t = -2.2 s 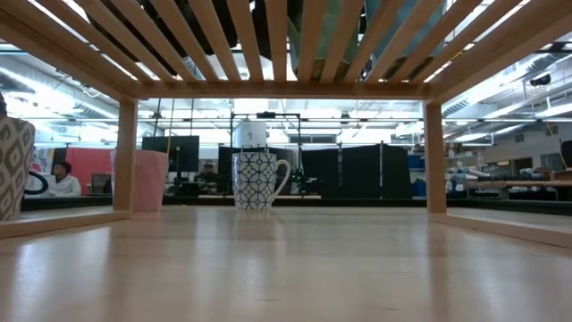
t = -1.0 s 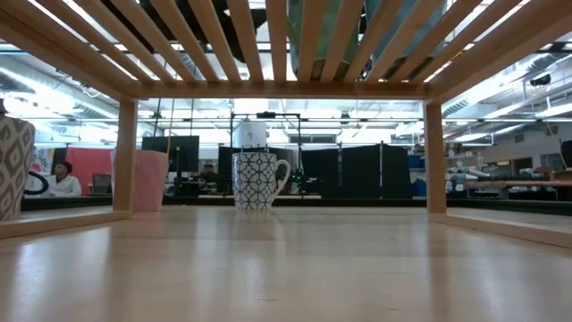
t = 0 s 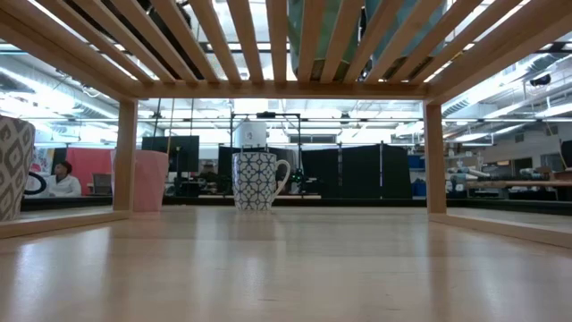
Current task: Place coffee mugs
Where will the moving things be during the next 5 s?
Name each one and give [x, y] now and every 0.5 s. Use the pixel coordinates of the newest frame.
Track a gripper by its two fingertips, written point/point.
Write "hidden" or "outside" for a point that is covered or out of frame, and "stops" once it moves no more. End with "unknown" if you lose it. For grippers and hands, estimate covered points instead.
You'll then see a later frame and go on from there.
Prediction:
pink mug: [139, 181] [139, 181] [139, 181] [139, 181] [139, 181] [140, 181] [144, 179] [170, 115] [187, 58] [200, 6] [207, 15]
black robot gripper: [198, 78]/[167, 74] [170, 101]/[141, 93] [146, 125]/[120, 114] [144, 152]/[121, 147] [141, 167]/[121, 164] [138, 172]/[122, 170] [132, 170]/[126, 169] [158, 104]/[152, 104] outside outside outside

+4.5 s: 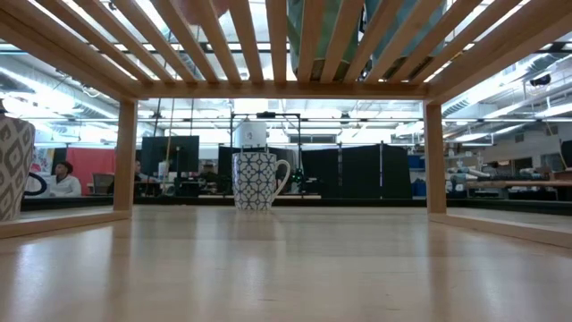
pink mug: [200, 6] [207, 15] [213, 23] [223, 29] [230, 31] [230, 32] [233, 33] stops
black robot gripper: outside outside [186, 7]/[177, 7] [192, 9]/[183, 9] [198, 11]/[189, 11] [199, 13]/[190, 13] [201, 15]/[192, 15] stops

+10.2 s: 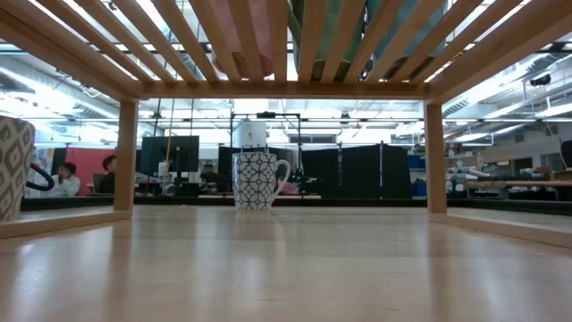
yellow mug: hidden hidden hidden hidden hidden hidden hidden [148, 22] [150, 30] [151, 33] [155, 33]

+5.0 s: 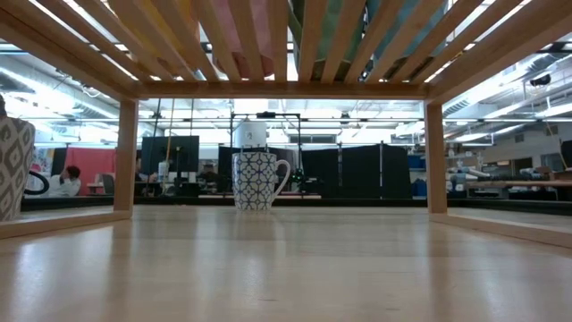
black robot gripper: [123, 14]/[113, 14] [126, 18]/[116, 18] [131, 17]/[113, 17] [136, 17]/[110, 17] [141, 16]/[107, 16] outside outside [62, 62]/[33, 52] [18, 123]/[4, 121] [9, 144]/[0, 146] [9, 148]/[0, 150]

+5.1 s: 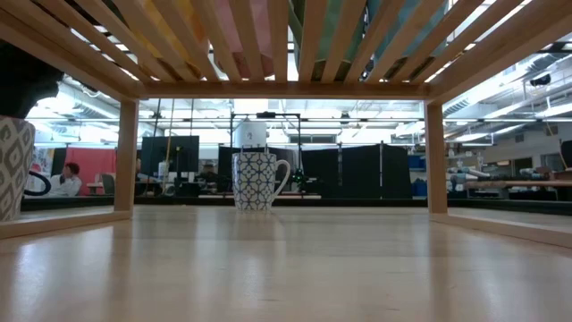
gray and white diamond-patterned mug: [7, 167] [7, 167] [8, 166] [19, 165] [19, 154] [22, 109] hidden hidden hidden hidden [111, 9]
black robot gripper: [9, 148]/[0, 150] [8, 149]/[0, 151] [7, 150]/[0, 152] [6, 150]/[0, 152] [7, 138]/[0, 140] [10, 91]/[2, 93] outside outside outside outside outside

